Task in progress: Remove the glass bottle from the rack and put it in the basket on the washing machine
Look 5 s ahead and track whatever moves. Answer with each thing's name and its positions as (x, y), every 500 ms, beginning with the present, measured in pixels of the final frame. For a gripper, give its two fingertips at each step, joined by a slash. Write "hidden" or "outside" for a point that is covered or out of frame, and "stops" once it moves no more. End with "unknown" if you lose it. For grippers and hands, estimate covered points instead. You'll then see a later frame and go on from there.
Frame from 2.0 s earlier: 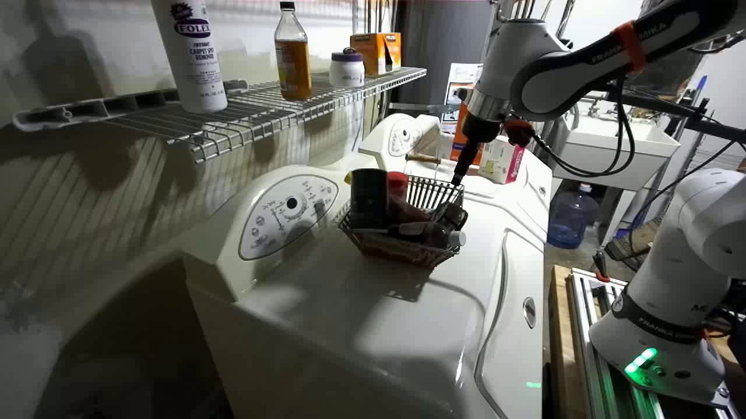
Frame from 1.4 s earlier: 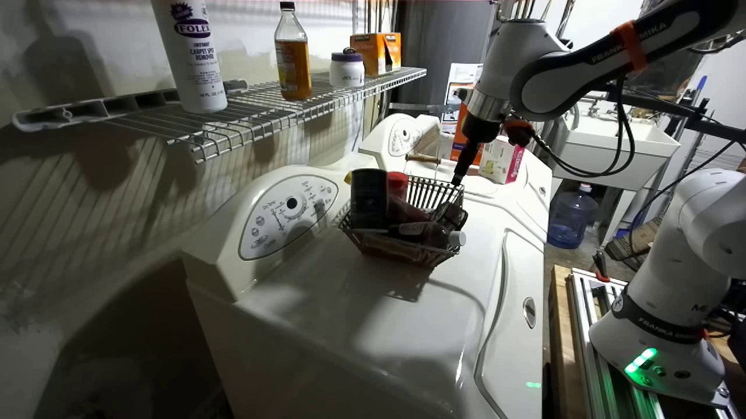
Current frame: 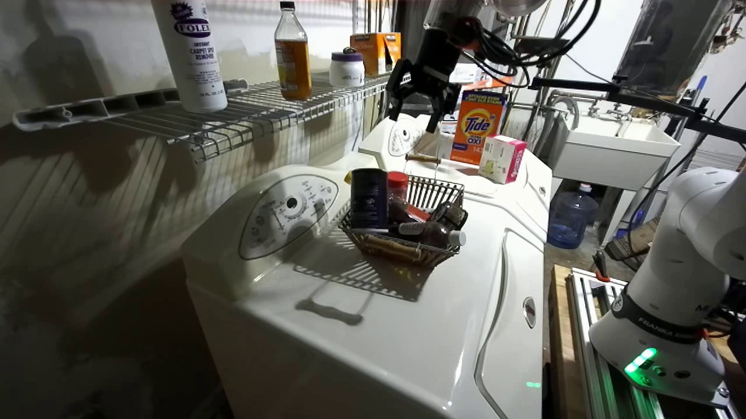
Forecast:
gripper: (429, 132)/(395, 122) (397, 113)/(358, 93) (393, 113)/(355, 93) (378, 96)/(343, 67) (361, 77)/(334, 47) (340, 57)/(327, 31) (323, 53)/(318, 33) (313, 54)/(310, 38) (302, 53)/(301, 41) (292, 53)/(294, 43) (288, 54)/(291, 45)

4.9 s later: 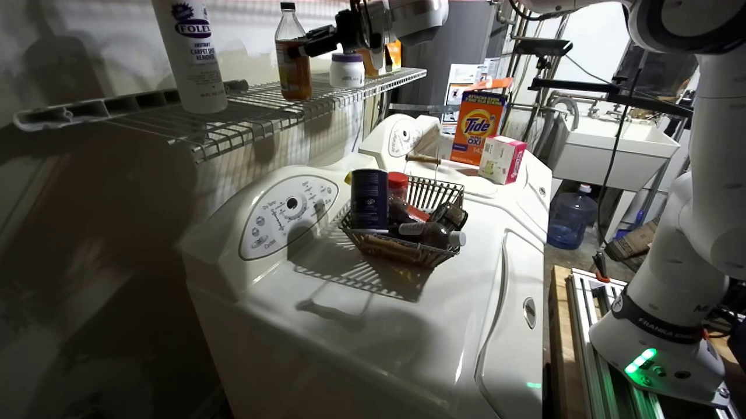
glass bottle of amber liquid: (293, 56) (293, 56) (294, 55) (311, 51) (331, 49) (364, 61) (397, 84) (416, 103) (429, 118) (442, 136) (438, 154)
gripper: (288, 54)/(291, 45) (285, 53)/(289, 46) (286, 53)/(289, 45) (305, 50)/(303, 43) (331, 45)/(320, 40) (374, 57)/(349, 48) (415, 88)/(384, 78) (425, 98)/(393, 87) (440, 116)/(407, 110) (460, 135)/(428, 131) (458, 155)/(428, 149)

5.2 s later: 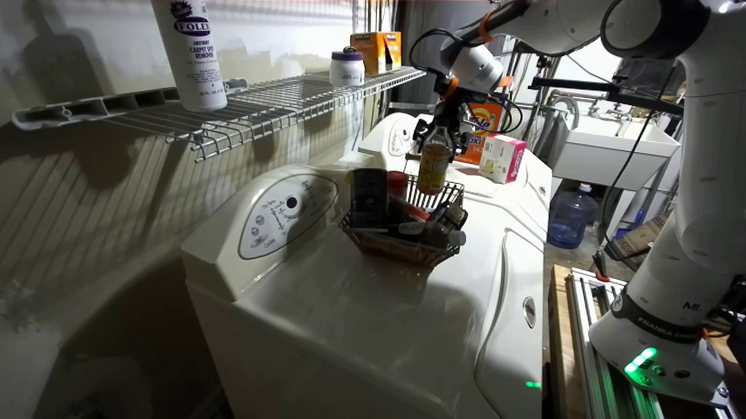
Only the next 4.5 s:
glass bottle of amber liquid: (435, 161) (431, 169) (427, 177) (424, 182) (421, 186) (419, 190) (425, 199) stops
gripper: (452, 162)/(423, 155) (443, 178)/(416, 170) (443, 180)/(416, 171) (436, 181)/(410, 170) (433, 181)/(408, 170) (436, 176)/(407, 162) (433, 156)/(407, 140) (432, 149)/(405, 132) (434, 146)/(406, 130) (444, 141)/(414, 127)

